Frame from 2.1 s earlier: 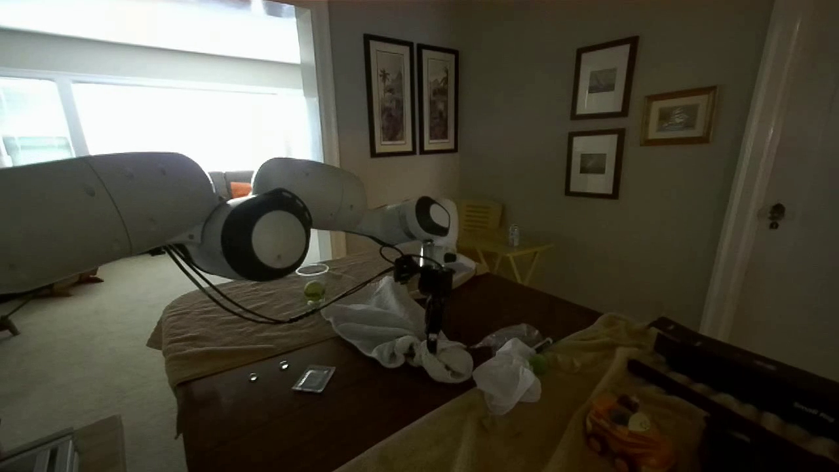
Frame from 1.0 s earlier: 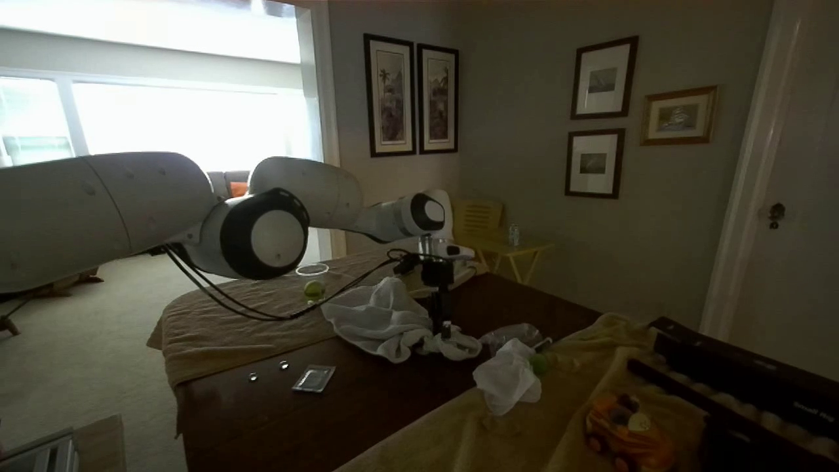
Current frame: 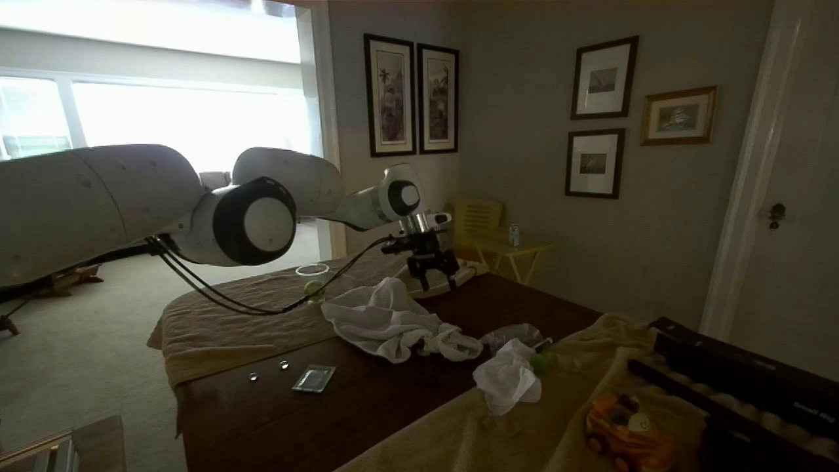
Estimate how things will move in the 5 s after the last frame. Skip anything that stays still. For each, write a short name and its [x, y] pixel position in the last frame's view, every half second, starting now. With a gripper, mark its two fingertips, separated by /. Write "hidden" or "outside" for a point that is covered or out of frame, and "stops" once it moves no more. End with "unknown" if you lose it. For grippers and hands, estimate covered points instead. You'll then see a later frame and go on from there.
gripper: [453, 287]/[429, 290] [456, 274]/[431, 278] [435, 273]/[410, 271] [414, 281]/[390, 277] [405, 289]/[388, 285] [400, 289]/[398, 288] [399, 266]/[397, 266] [395, 258]/[393, 259] [391, 264]/[389, 265] [412, 266]/[410, 267] [411, 280]/[409, 280]

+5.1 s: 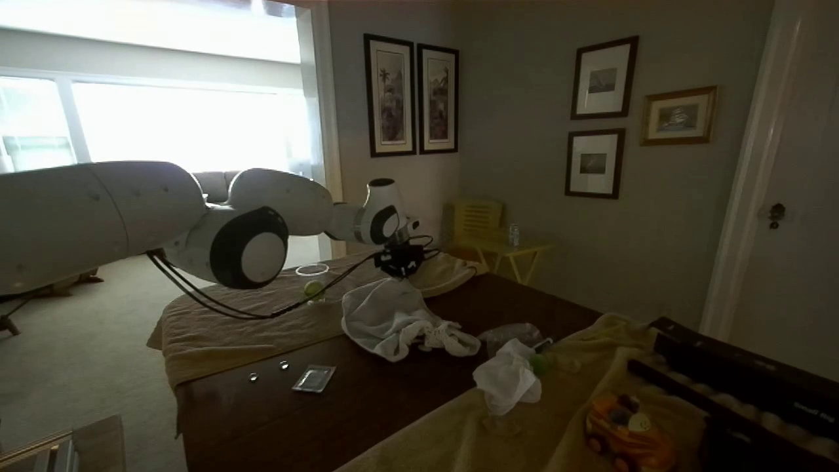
gripper: [408, 283]/[406, 284] [402, 291]/[401, 291] [406, 290]/[399, 291] [454, 279]/[431, 280] [464, 292]/[436, 289] [428, 281]/[400, 277] [399, 278]/[371, 274] [388, 290]/[359, 288] [377, 295]/[349, 294] [371, 286]/[343, 287] [369, 286]/[340, 287]

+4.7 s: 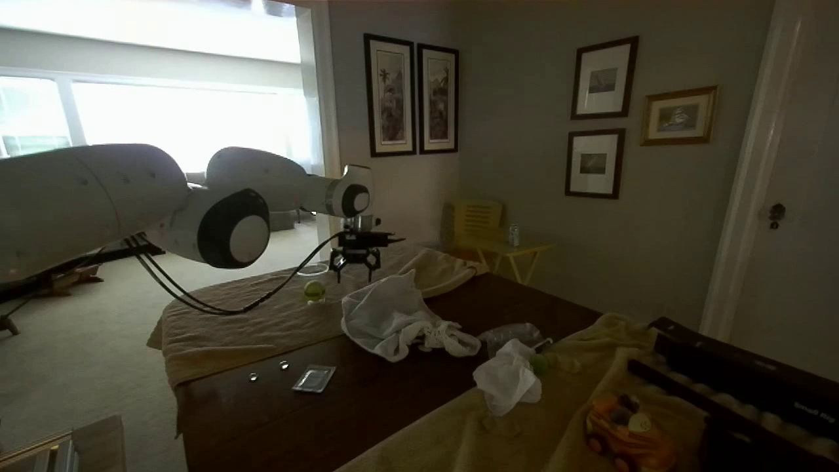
gripper: [369, 282]/[341, 283] [369, 296]/[340, 297] [372, 301]/[344, 303] [381, 280]/[353, 281] [373, 281]/[345, 280] [381, 292]/[355, 289] [375, 300]/[350, 296] [363, 292]/[337, 290] [354, 299]/[333, 297] [347, 303]/[340, 303] [346, 302]/[345, 302]

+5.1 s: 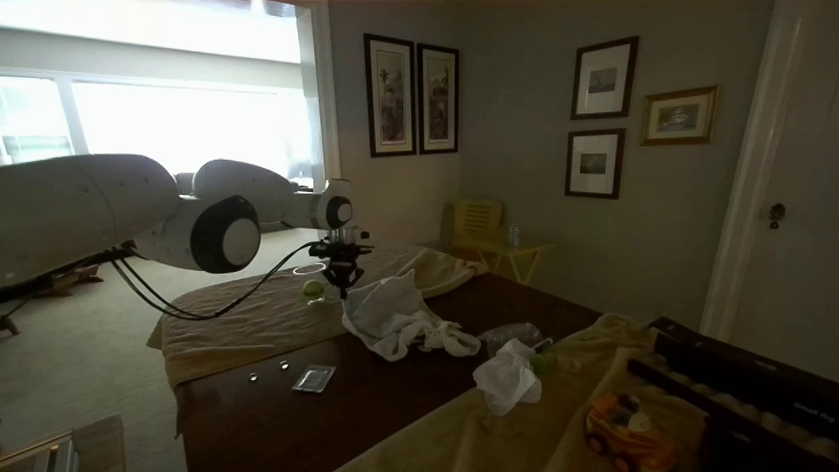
white towel: [400, 320] [393, 314] [378, 312] stops
clear plastic cup: [311, 283] [302, 285] [286, 291] stops
green tennis ball: [313, 290] [306, 290] [295, 294] stops
gripper: [346, 299]/[345, 299] [330, 278]/[329, 278] [302, 282]/[301, 282] [307, 285]/[298, 284] [360, 270]/[337, 270] [398, 270]/[371, 269] [416, 286]/[393, 282] [403, 300]/[388, 293] [400, 304]/[386, 298] [401, 295]/[390, 292] [392, 293]/[385, 293]

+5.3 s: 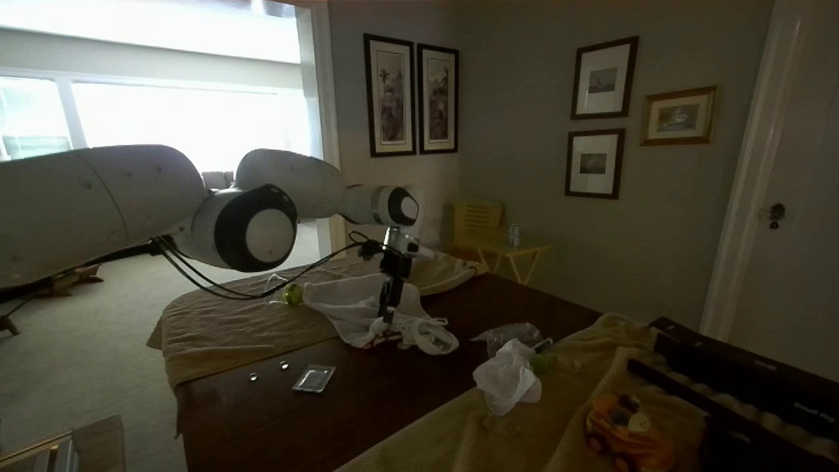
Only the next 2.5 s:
gripper: [388, 322]/[383, 319] [391, 340]/[386, 335] [396, 325]/[394, 324] [404, 297]/[404, 297] [386, 292]/[387, 293] [372, 287]/[375, 290]

